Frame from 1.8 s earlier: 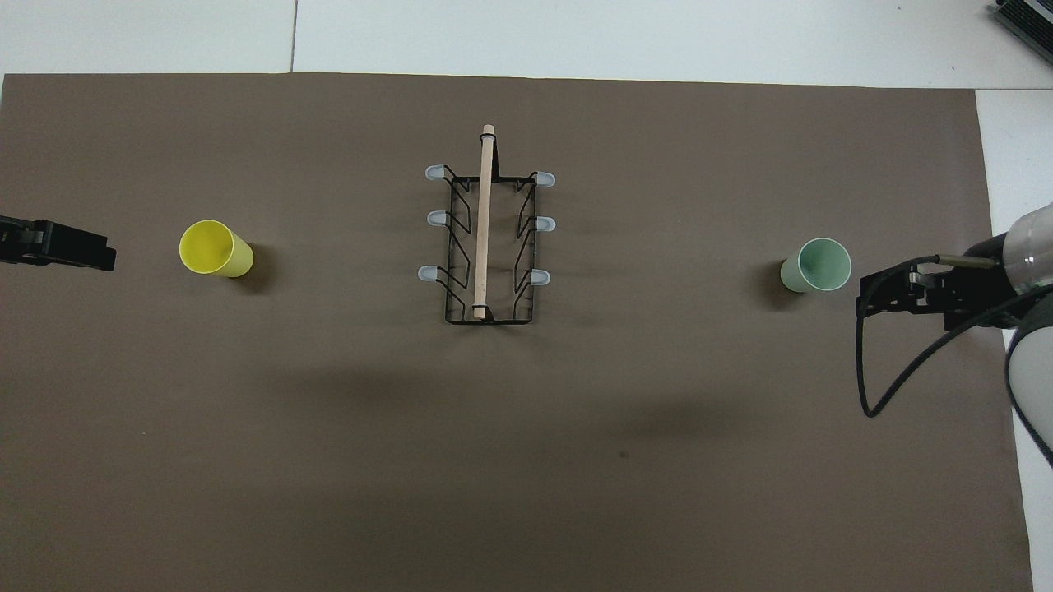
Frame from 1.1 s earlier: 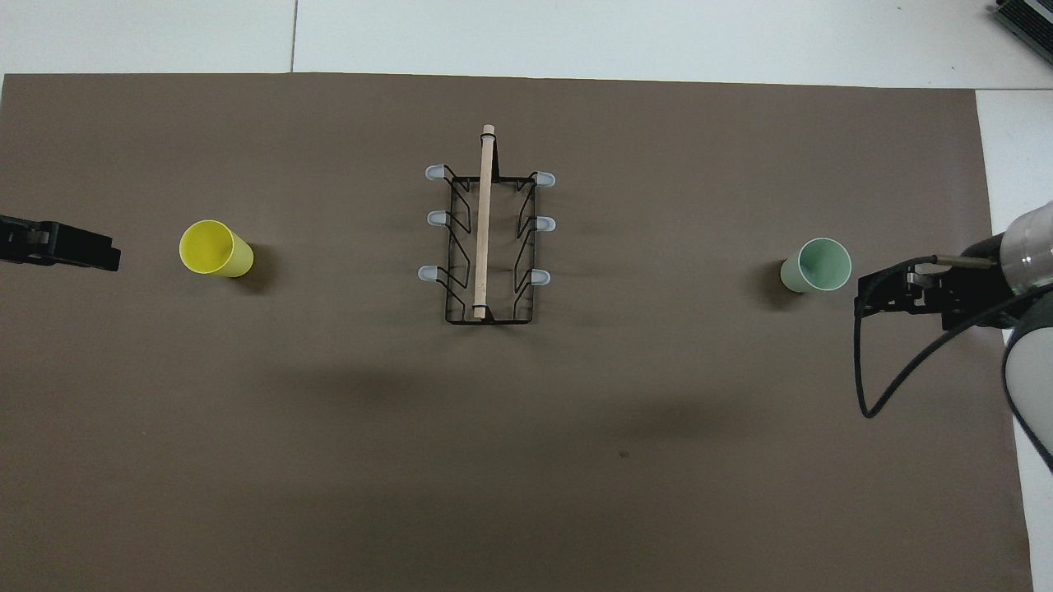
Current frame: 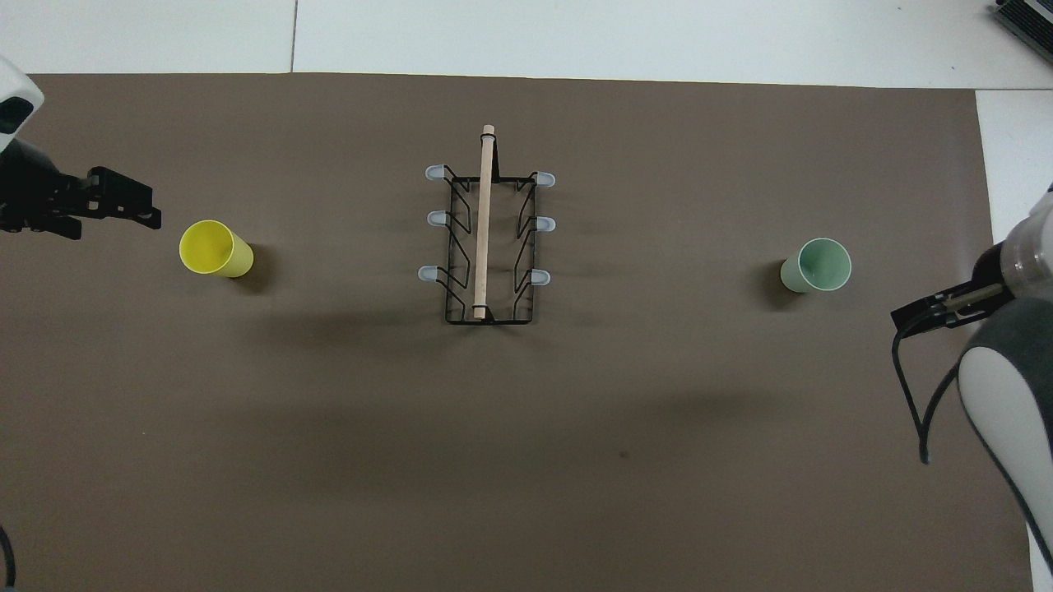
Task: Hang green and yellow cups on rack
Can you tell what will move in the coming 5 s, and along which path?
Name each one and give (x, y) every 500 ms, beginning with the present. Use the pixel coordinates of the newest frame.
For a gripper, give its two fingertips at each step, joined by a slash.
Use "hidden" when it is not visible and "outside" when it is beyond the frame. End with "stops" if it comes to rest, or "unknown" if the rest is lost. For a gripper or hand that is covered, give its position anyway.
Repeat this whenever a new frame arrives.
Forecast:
yellow cup: (216, 250) (216, 250) (216, 250) (216, 250) (216, 250) (216, 250) (219, 253) (222, 257) (222, 257) (231, 250) (261, 221)
robot's left gripper: (151, 220)/(75, 230) (169, 173)/(108, 211) (173, 151)/(137, 205) (154, 145)/(142, 204) (131, 158)/(130, 218) (162, 194)/(175, 248) (186, 226)/(204, 278) (209, 243)/(230, 293) (217, 235)/(241, 284) (255, 232)/(272, 265) (259, 198)/(278, 235)
robot's right gripper: (996, 299)/(909, 323) (956, 318)/(880, 359) (908, 282)/(862, 342) (898, 251)/(871, 317) (851, 240)/(843, 304) (818, 224)/(821, 288) (796, 228)/(806, 287) (792, 233)/(803, 291) (788, 250)/(795, 306) (790, 258)/(798, 313) (797, 243)/(816, 296)

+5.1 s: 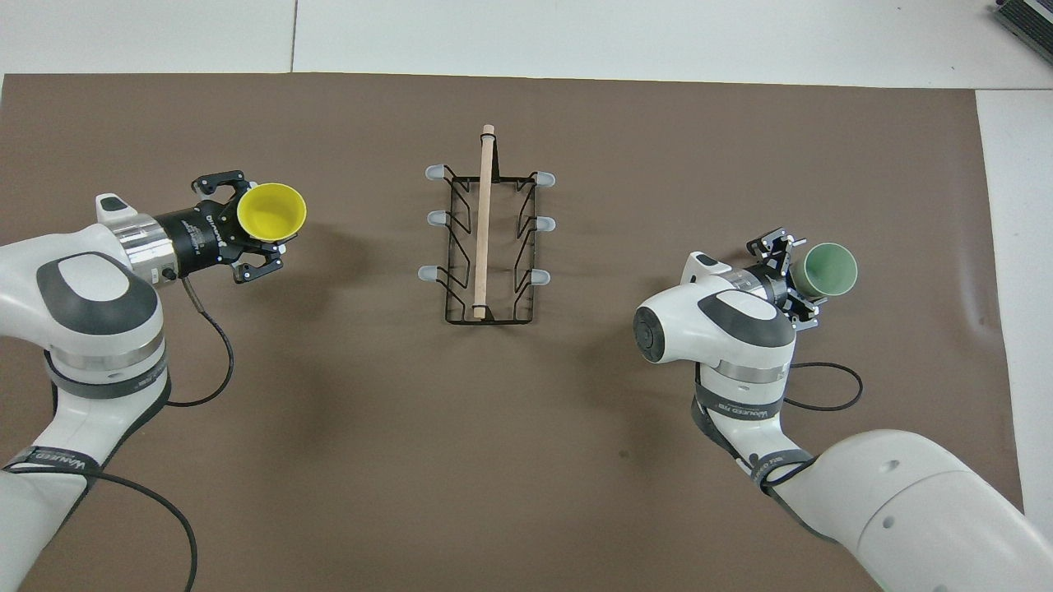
yellow cup: (270, 212) (312, 203) (306, 190) (303, 192) (339, 207) (363, 220) (385, 235) (405, 254) (422, 268) (432, 276) (437, 282)
green cup: (824, 270) (831, 270) (836, 272) (849, 268) (866, 258) (792, 248) (729, 237) (674, 219) (637, 209) (620, 211) (591, 224)
robot's left gripper: (274, 191)/(292, 229) (307, 167)/(314, 210) (299, 146)/(285, 185) (308, 149)/(271, 173) (337, 163)/(296, 187) (371, 184)/(331, 211) (394, 210)/(357, 238) (411, 225)/(375, 254) (436, 237)/(388, 274) (419, 216)/(358, 256) (303, 176)/(228, 206)
robot's right gripper: (800, 242)/(820, 295) (814, 244)/(834, 297) (823, 252)/(837, 288) (848, 247)/(854, 287) (853, 230)/(845, 274) (806, 227)/(784, 270) (728, 216)/(700, 257) (664, 195)/(634, 235) (624, 191)/(591, 229) (631, 169)/(597, 202) (583, 199)/(548, 227)

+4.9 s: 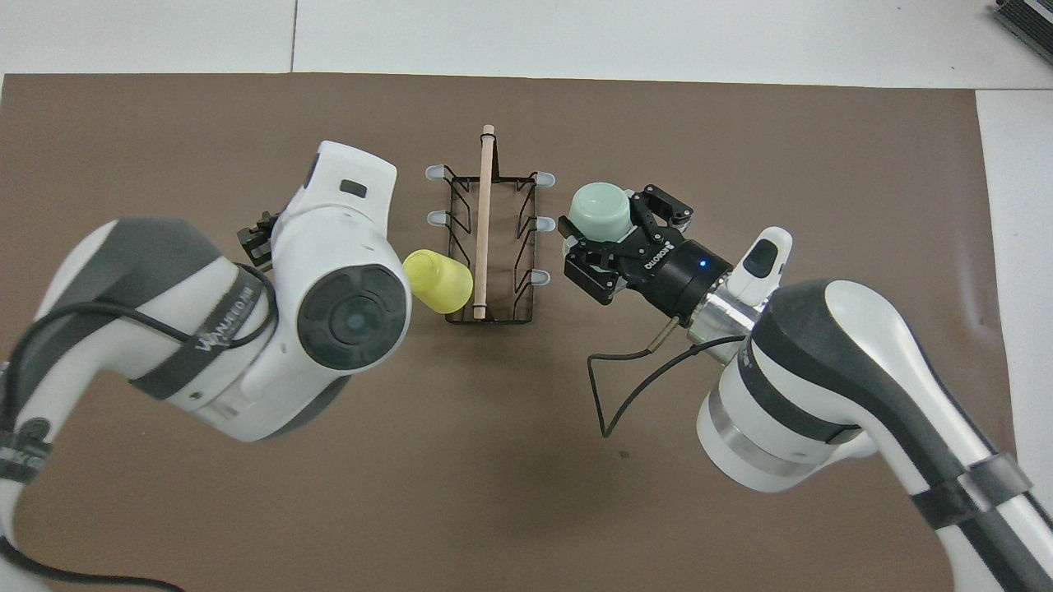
green cup: (599, 217) (557, 252) (556, 256) (551, 260) (544, 262) (536, 275) (530, 285) stops
robot's left gripper: (334, 182)/(263, 214) (178, 174)/(96, 198) (106, 217)/(19, 225) (90, 246)/outside (106, 261)/(18, 254) (101, 270)/(13, 263) stops
robot's right gripper: (589, 194)/(554, 223) (554, 226)/(518, 254) (552, 232)/(517, 258) (547, 235)/(511, 262) (540, 235)/(505, 262) (533, 246)/(500, 273) (524, 259)/(494, 286) (546, 257)/(499, 293) (549, 246)/(495, 279) (592, 216)/(532, 255) (629, 175)/(574, 228)

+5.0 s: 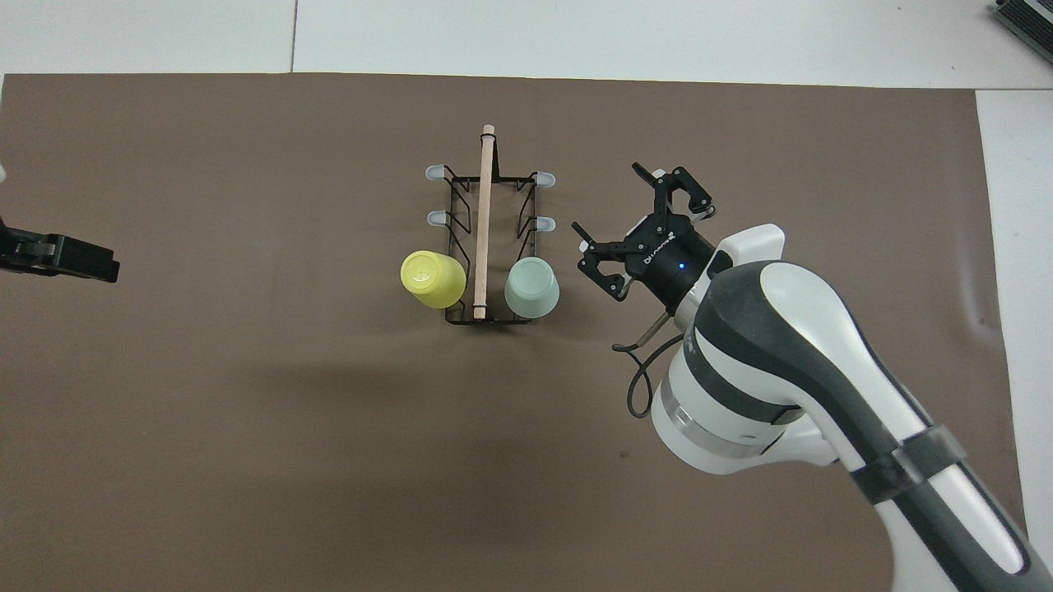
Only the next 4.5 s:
robot's left gripper: (107, 270)/(19, 263) (107, 270)/(19, 263) (107, 270)/(19, 263) (107, 270)/(19, 263) (107, 270)/(19, 263) (107, 270)/(19, 263) (105, 270)/(17, 262) (59, 254)/outside stops
robot's right gripper: (632, 172)/(577, 225) (642, 154)/(600, 217) (667, 159)/(642, 228) (749, 193)/(740, 266) (789, 223)/(767, 287) (830, 245)/(781, 285) (877, 276)/(809, 290) (877, 307)/(802, 306) (909, 304)/(833, 301) (935, 301)/(854, 299)

